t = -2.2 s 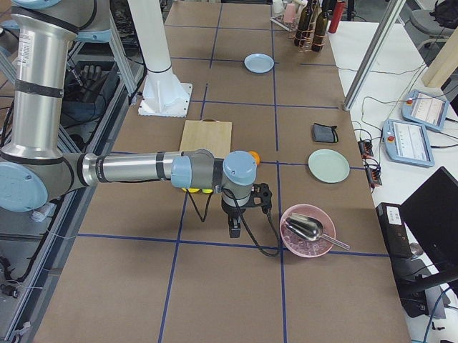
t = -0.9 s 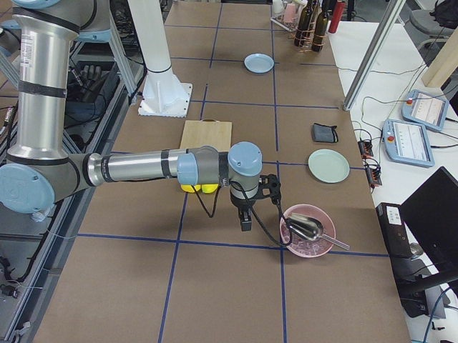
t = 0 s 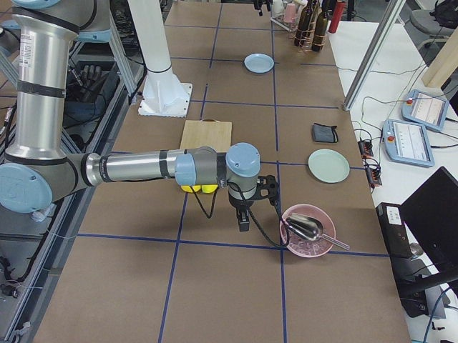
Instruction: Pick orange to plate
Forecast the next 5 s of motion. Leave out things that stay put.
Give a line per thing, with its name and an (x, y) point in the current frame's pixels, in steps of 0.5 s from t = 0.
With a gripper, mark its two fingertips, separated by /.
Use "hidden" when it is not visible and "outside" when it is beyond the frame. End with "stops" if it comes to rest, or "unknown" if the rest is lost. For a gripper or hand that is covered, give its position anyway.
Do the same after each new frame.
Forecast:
light blue plate: (259, 64) (259, 64) (259, 64) (258, 64) (258, 65) (256, 69) (255, 82) (253, 94) (251, 104) stops
robot's left gripper: (270, 9)/(262, 14) (262, 35)/(259, 40) (256, 49)/(255, 52) (257, 54)/(257, 56) (259, 58)/(259, 59) (259, 58)/(259, 58) (264, 64)/(264, 64) (258, 84)/(258, 84) (253, 94)/(253, 94) (255, 84)/(254, 89) (269, 45)/(264, 52)
robot's right gripper: (239, 203)/(243, 227) (239, 203)/(243, 227) (240, 203)/(243, 227) (239, 203)/(242, 227) (239, 204)/(242, 228) (239, 204)/(242, 228) (241, 203)/(244, 227) (243, 199)/(248, 223) (246, 197)/(252, 220) (252, 192)/(258, 215) (255, 186)/(262, 210)

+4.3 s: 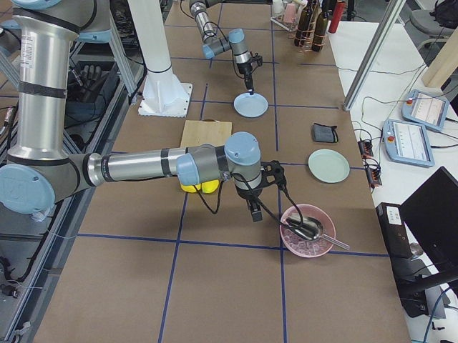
robot's left gripper: (253, 91)/(252, 94) (263, 61)/(259, 68) (277, 20)/(271, 27) outside/(270, 2) outside outside stops
robot's right gripper: (250, 194)/(257, 217) (254, 189)/(260, 212) (256, 181)/(262, 205) (254, 177)/(261, 200) (255, 173)/(262, 195) (258, 157)/(263, 175) (258, 144)/(262, 160) (257, 145)/(260, 160) (254, 150)/(258, 163) (252, 154)/(256, 167) (249, 156)/(253, 168)

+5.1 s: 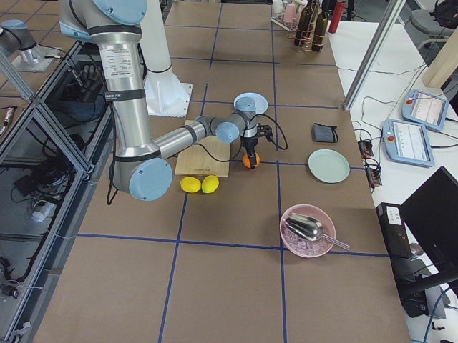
orange: (251, 159) (254, 139) (257, 118) (258, 104) (256, 103) (255, 103) hidden hidden hidden (255, 103) (255, 103)
robot's right gripper: (249, 156)/(253, 168) (253, 139)/(255, 149) (257, 106)/(258, 115) (256, 99)/(256, 107) (254, 102)/(253, 109) (255, 96)/(255, 105) (269, 96)/(272, 106) (281, 125)/(291, 139) (268, 181)/(280, 200) (232, 229)/(239, 253) (222, 233)/(226, 259)

